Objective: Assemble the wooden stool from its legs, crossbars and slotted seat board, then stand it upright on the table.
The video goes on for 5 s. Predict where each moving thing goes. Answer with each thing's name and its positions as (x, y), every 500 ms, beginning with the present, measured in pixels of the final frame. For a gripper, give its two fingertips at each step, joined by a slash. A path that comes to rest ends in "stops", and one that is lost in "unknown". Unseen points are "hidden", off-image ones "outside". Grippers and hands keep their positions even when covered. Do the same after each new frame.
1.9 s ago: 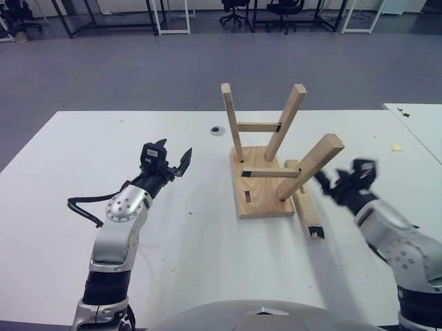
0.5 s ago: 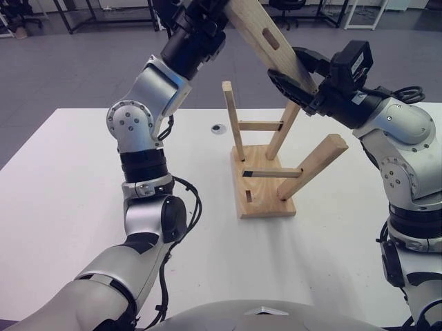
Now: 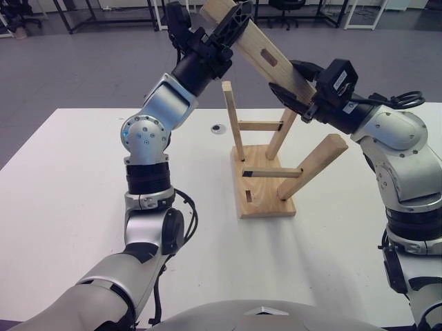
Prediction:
wooden stool leg with slot: (261, 54) (215, 36) (173, 98) (189, 162) (191, 159) (194, 155) (206, 153) (219, 152) (233, 150) stops
wooden stool frame with seat board: (271, 160) (271, 160) (270, 160) (265, 160) (255, 159) (245, 157) (249, 155) (257, 154) (266, 153) stops
left gripper: (225, 6)/(249, 2) (164, 0)/(185, 0) (129, 69)/(143, 61) (159, 141)/(173, 135) (165, 136)/(182, 132) (171, 130)/(191, 128) (187, 128)/(206, 126) (205, 127)/(222, 125) (222, 127)/(238, 125) (192, 41)/(227, 41) (213, 47)/(244, 51)
right gripper: (269, 83)/(288, 61) (281, 81)/(324, 33) (310, 101)/(355, 66) (288, 174)/(315, 151) (271, 136)/(309, 114) (254, 98)/(303, 77) (246, 87)/(296, 65) (243, 114)/(284, 89) (241, 141)/(271, 112) (243, 92)/(287, 67) (267, 87)/(308, 74)

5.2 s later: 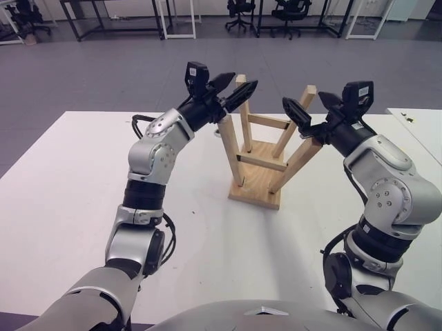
wooden stool leg with slot: (232, 150) (232, 149) (232, 147) (229, 165) (221, 192) (212, 190) (203, 181) (202, 148) (202, 159) (202, 155) (202, 135)
wooden stool frame with seat board: (267, 152) (267, 151) (267, 150) (261, 158) (252, 172) (250, 173) (246, 174) (242, 175) (240, 190) (241, 186) (248, 167)
left gripper: (235, 73)/(258, 81) (242, 70)/(264, 74) (224, 41)/(252, 42) (158, 69)/(193, 68) (132, 175)/(160, 177) (175, 183)/(197, 193) (170, 197)/(193, 206) (161, 198)/(181, 211) (165, 221)/(178, 245) (187, 197)/(198, 216) (185, 173)/(193, 182)
right gripper: (283, 98)/(318, 92) (289, 93)/(321, 91) (303, 82)/(338, 79) (292, 71)/(337, 43) (263, 113)/(305, 65) (290, 196)/(311, 169) (293, 211)/(314, 186) (304, 215)/(323, 186) (306, 235)/(317, 201) (287, 223)/(298, 200) (300, 177)/(310, 167)

